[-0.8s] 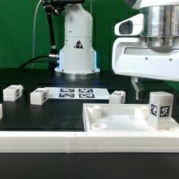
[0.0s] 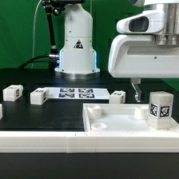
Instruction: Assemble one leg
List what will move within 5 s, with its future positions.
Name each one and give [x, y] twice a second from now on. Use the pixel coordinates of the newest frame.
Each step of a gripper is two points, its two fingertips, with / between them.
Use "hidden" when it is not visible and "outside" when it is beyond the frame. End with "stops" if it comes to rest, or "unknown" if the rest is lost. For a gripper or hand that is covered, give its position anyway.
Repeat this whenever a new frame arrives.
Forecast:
gripper: [145, 101]/outside [148, 101]/[173, 100] [153, 101]/[168, 101] [153, 101]/[170, 103] [154, 101]/[168, 104] [157, 101]/[165, 104] [152, 99]/[170, 107] [149, 100]/outside [147, 101]/outside [146, 103]/outside [155, 103]/[170, 103]

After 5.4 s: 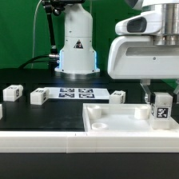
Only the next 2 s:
gripper: [154, 103]/[170, 103] [153, 102]/[168, 104] [155, 101]/[165, 104] [157, 100]/[162, 104] [157, 100]/[163, 105]

